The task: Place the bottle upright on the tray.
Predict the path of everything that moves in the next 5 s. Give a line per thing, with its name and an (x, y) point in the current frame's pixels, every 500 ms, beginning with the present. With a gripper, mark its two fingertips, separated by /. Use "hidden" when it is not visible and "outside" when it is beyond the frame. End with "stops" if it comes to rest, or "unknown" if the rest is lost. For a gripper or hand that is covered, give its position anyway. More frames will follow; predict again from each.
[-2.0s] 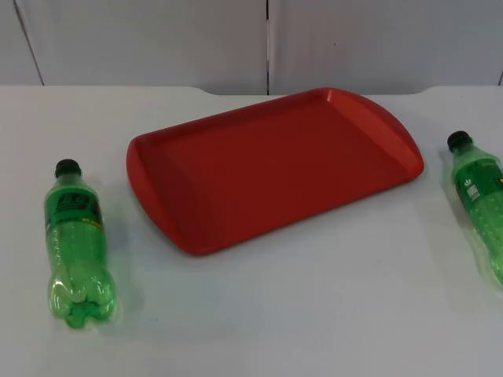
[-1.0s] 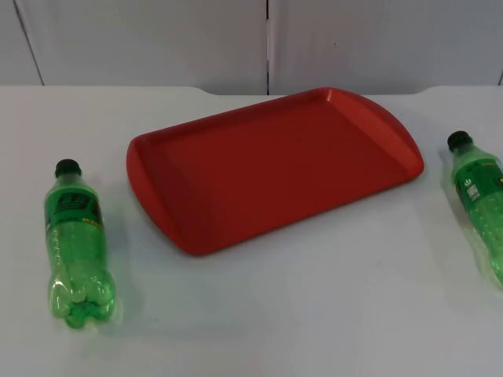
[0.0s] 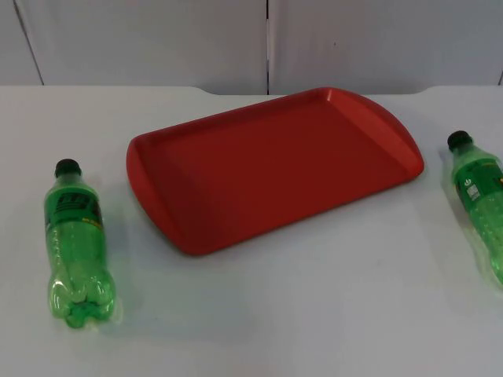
green plastic soda bottle: (76, 244) (76, 244) (76, 244) (76, 244) (76, 244) (76, 244) (76, 244) (73, 247) (63, 197) (49, 128) hidden
robot's left gripper: outside outside outside/(48, 95) (7, 174)/(81, 145) (30, 204)/(105, 182) (20, 203)/(93, 186) (35, 234)/(105, 218) (51, 236)/(95, 226) (51, 230)/(94, 221) (15, 62)/(63, 47) outside

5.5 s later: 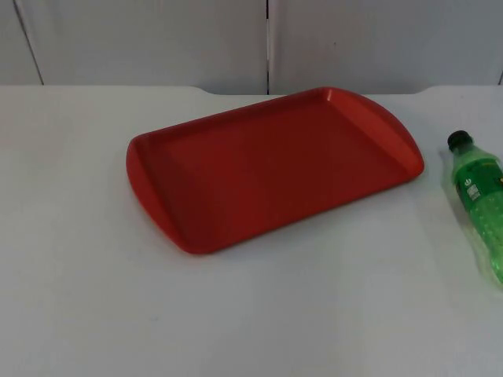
green plastic soda bottle: hidden hidden hidden (216, 5) (208, 27) (204, 86) (215, 90) (211, 91) (209, 92) stops
robot's left gripper: outside outside outside outside outside (198, 43)/(230, 53) (212, 49)/(242, 63) (210, 48)/(249, 67) (205, 46)/(254, 70) (187, 69)/(237, 92) (172, 85)/(225, 106)

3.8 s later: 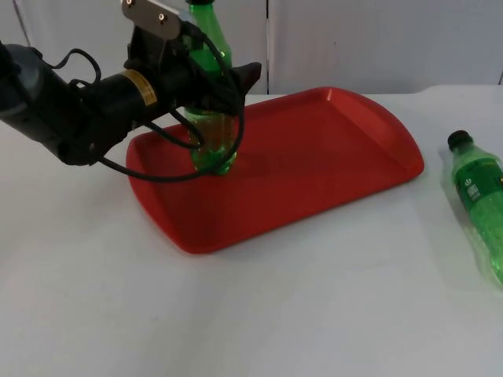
robot's left gripper: (208, 47)/(252, 69) (194, 57)/(244, 81) (182, 76)/(233, 99) (159, 82)/(215, 103) (105, 33)/(173, 45) outside outside outside outside outside outside

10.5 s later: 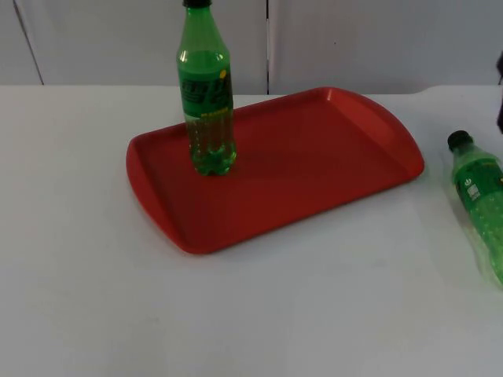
green plastic soda bottle: (488, 207) (488, 207) (488, 207) (488, 207) (490, 207) (485, 201) (468, 71) (465, 9) (463, 2) (456, 2) (428, 2)
robot's right gripper: outside (461, 165)/outside (448, 195)/(501, 193) (447, 201)/(500, 202) (455, 202)/(493, 204) (453, 199)/(488, 199) (423, 54)/(454, 55) outside outside outside outside

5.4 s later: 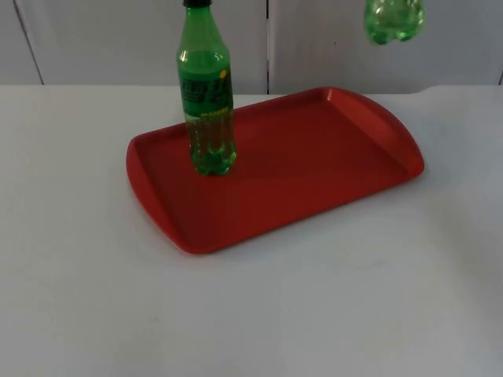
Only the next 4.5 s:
green plastic soda bottle: (395, 2) (393, 2) (368, 2) (343, 21) (319, 45) (300, 64) stops
robot's right gripper: outside outside outside outside (274, 9)/outside (274, 43)/(300, 33) (276, 45)/(302, 36) (276, 45)/(310, 35) (262, 54)/(308, 35) (268, 68)/(315, 54)

